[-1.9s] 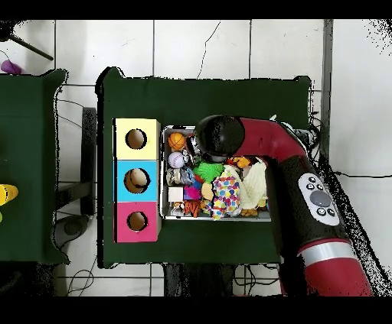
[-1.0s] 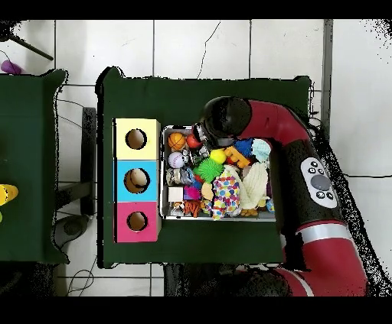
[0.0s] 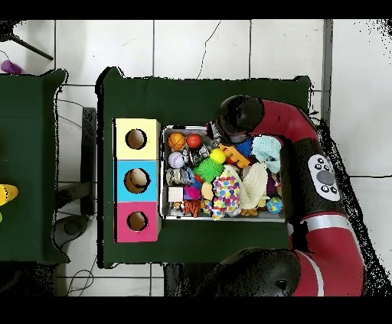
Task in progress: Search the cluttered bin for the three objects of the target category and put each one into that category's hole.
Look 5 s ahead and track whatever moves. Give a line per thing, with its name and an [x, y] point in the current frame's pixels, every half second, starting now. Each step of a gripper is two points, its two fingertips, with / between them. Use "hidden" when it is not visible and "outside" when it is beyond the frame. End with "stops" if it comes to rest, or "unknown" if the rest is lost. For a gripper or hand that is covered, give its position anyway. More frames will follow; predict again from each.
gripper: [214, 135]/[225, 131] [215, 137]/[226, 134] [214, 141]/[225, 137] [214, 141]/[225, 138] [213, 142]/[224, 138] [211, 144]/[221, 140] stops

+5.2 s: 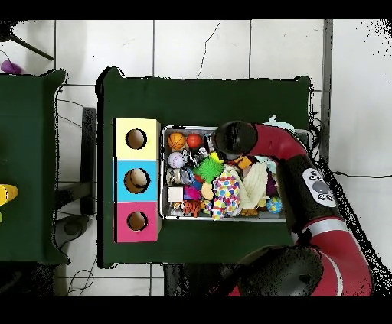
gripper: [214, 143]/[215, 143] [215, 143]/[215, 143] [215, 143]/[215, 143] [213, 143]/[213, 143] [209, 147]/[209, 147] [212, 142]/[212, 142] [216, 148]/[216, 148] [219, 163]/[219, 163] [220, 176]/[220, 176] [219, 182]/[219, 182] [225, 185]/[225, 185]

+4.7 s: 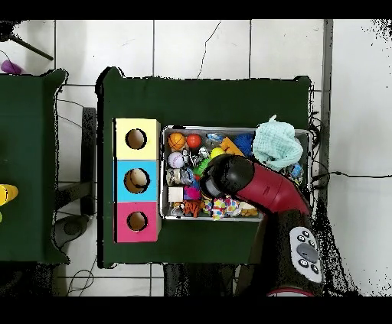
gripper: [221, 183]/[221, 183] [226, 186]/[226, 186] [225, 186]/[225, 186] [221, 184]/[221, 184] [214, 182]/[214, 182] [204, 188]/[204, 188] [212, 194]/[212, 194] [214, 187]/[214, 187] [207, 172]/[207, 172] [202, 159]/[202, 159] [200, 150]/[200, 150]

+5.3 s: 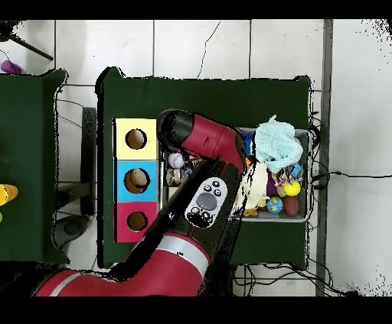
gripper: [200, 149]/[200, 149] [199, 146]/[199, 146] [197, 141]/[197, 141] [194, 139]/[194, 139] [193, 136]/[193, 136] [196, 137]/[196, 137] [199, 137]/[199, 137] [208, 137]/[208, 137] stops

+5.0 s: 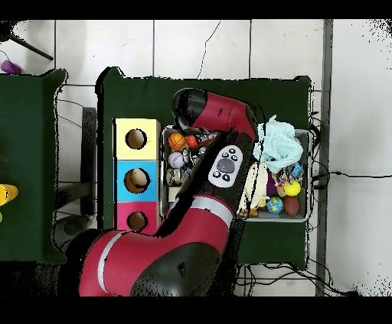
gripper: [209, 136]/[209, 136] [209, 137]/[209, 137] [209, 138]/[212, 147] [209, 138]/[213, 148] [209, 139]/[213, 149] [211, 141]/[215, 151] [211, 139]/[211, 141] [211, 140]/[212, 142] [212, 141]/[213, 143] [214, 140]/[215, 142] [219, 142]/[219, 143]

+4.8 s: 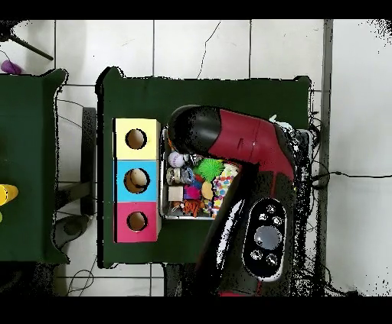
crushed clear plastic bottle with blue label: hidden [219, 150] [201, 175] [185, 195] [175, 211] [211, 223] [242, 230] [246, 232] stops
gripper: [217, 138]/[217, 139] [218, 161]/[218, 162] [203, 188]/[204, 188] [189, 215]/[189, 215] [174, 223]/[174, 223] [155, 232]/[155, 232] [149, 232]/[149, 232] [159, 222]/[159, 222] [200, 220]/[200, 220] [240, 235]/[240, 235] [256, 234]/[256, 234]

